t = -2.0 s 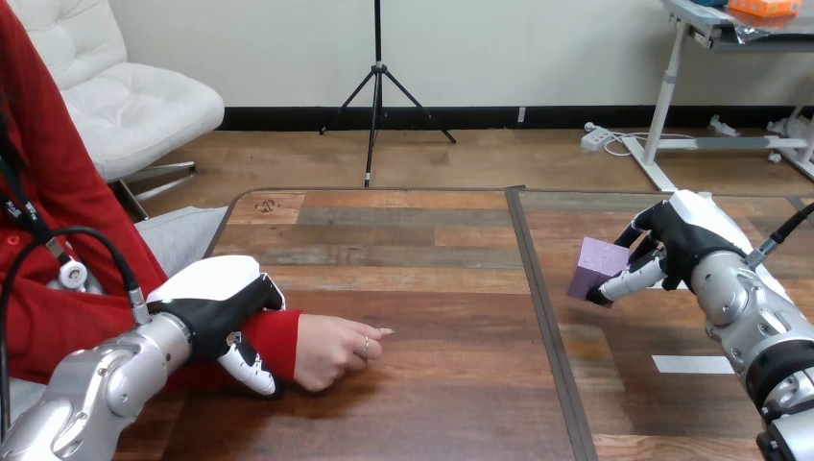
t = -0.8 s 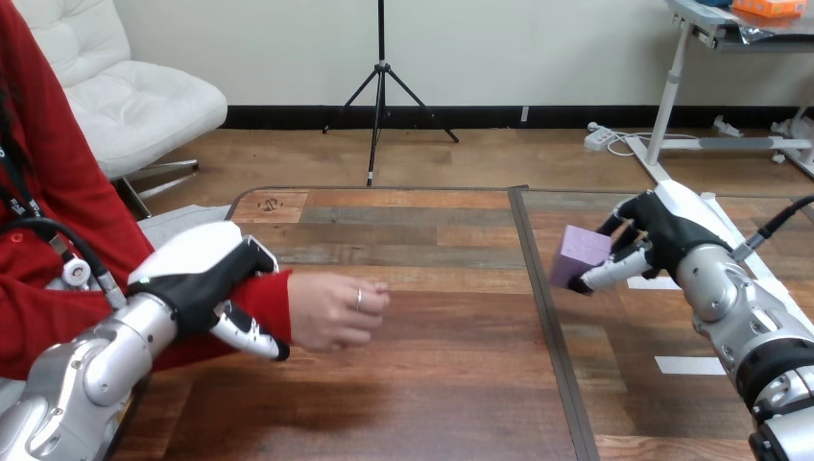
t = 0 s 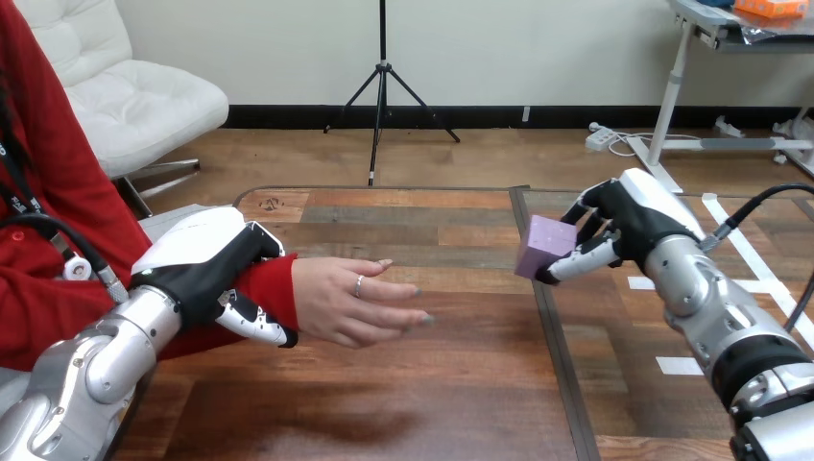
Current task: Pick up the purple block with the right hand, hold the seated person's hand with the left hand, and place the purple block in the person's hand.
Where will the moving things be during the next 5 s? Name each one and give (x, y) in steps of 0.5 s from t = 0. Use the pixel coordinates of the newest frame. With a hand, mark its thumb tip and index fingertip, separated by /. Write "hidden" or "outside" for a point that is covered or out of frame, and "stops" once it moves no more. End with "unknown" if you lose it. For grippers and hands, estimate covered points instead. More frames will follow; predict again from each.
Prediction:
purple block: (546, 250) (527, 248) (513, 241) (495, 230) (469, 222) (456, 216) (445, 215) (433, 221) (426, 231) (426, 247) (427, 254)
left robot hand: (293, 340)/(281, 262) (296, 341)/(286, 264) (302, 344)/(292, 265) (306, 344)/(297, 265) (308, 343)/(298, 265) (310, 340)/(300, 263) (315, 332)/(304, 256) (320, 322)/(307, 249) stops
right robot hand: (538, 274)/(558, 227) (520, 273)/(538, 225) (507, 267)/(525, 218) (490, 257)/(507, 207) (466, 250)/(480, 197) (454, 244)/(465, 190) (443, 244)/(454, 188) (434, 250)/(441, 192) (428, 259)/(433, 202) (424, 273)/(431, 217) (426, 280)/(431, 224)
human hand: (390, 262)/(420, 292) (394, 265)/(427, 298) (401, 268)/(433, 301) (404, 267)/(436, 300) (402, 266)/(441, 299) (399, 267)/(450, 294) (401, 264)/(459, 283) (403, 260)/(462, 271) (403, 263)/(460, 259) (404, 263)/(456, 244) (405, 266)/(450, 244)

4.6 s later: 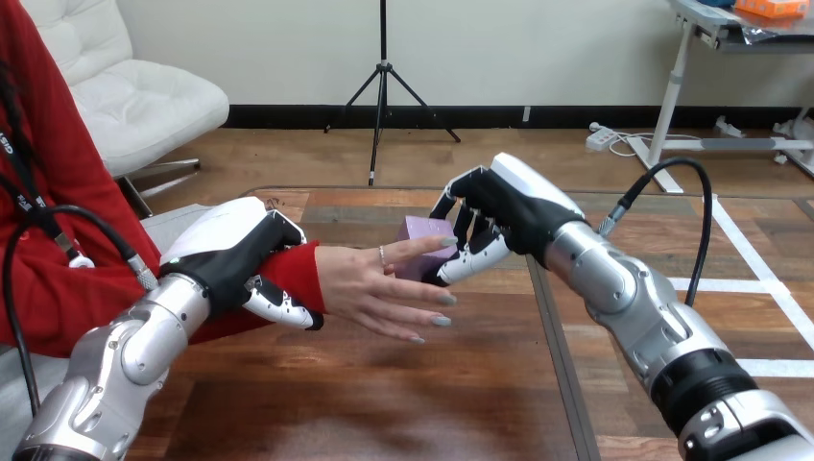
purple block: (426, 250) (427, 255) (427, 260) (427, 266) (428, 272) (429, 273) (430, 269) (432, 262) (426, 254) (399, 259) (335, 273)
left robot hand: (318, 322)/(305, 250) (318, 319)/(305, 247) (319, 315)/(306, 245) (323, 311)/(308, 241) (325, 311)/(311, 240) (328, 314)/(317, 241) (348, 299)/(331, 234) (381, 266)/(353, 212) (426, 205)/(396, 147) (470, 131)/(415, 43) (477, 113)/(429, 0)
right robot hand: (424, 276)/(431, 220) (426, 281)/(431, 225) (428, 286)/(431, 229) (422, 296)/(427, 237) (420, 304)/(427, 242) (422, 302)/(427, 243) (422, 292)/(428, 235) (419, 278)/(431, 223) (408, 257)/(427, 208) (400, 238)/(413, 188) (408, 234)/(411, 178)
human hand: (404, 264)/(455, 241) (405, 266)/(449, 244) (406, 269)/(446, 248) (407, 271)/(455, 250) (408, 273)/(457, 254) (409, 273)/(455, 254) (411, 266)/(462, 247) (412, 255)/(469, 236) (409, 244)/(449, 214) (380, 247)/(409, 218) (309, 266)/(353, 252)

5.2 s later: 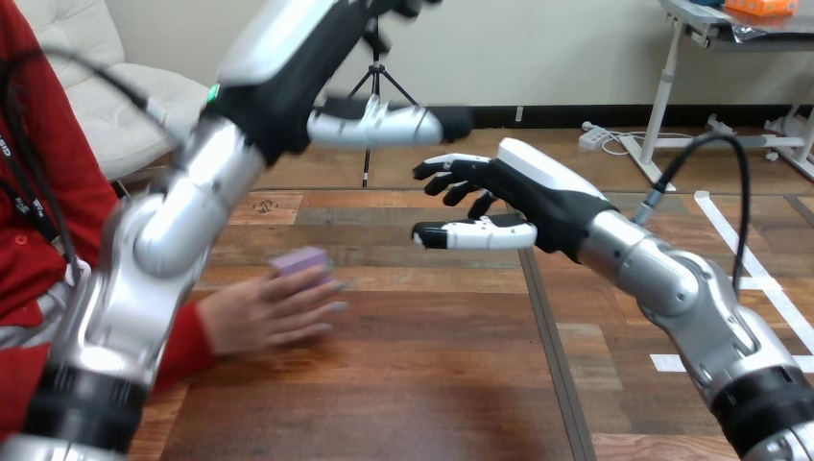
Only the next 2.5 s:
purple block: (301, 278) (279, 285) (279, 291) hidden hidden hidden
left robot hand: (471, 121)/(439, 0) (415, 180)/(401, 96) (366, 229)/(365, 193) (334, 246)/(345, 227) (307, 256)/(328, 244) (280, 265)/(312, 261)
right robot hand: (413, 234)/(415, 174) (455, 243)/(451, 188) (509, 254)/(487, 201) (552, 270)/(514, 221) (592, 287)/(538, 243) (632, 303)/(562, 266)
human hand: (271, 275)/(326, 269) (247, 276)/(310, 296) (250, 278)/(311, 306) (252, 282)/(310, 309) (251, 287)/(309, 312) (251, 291)/(307, 315)

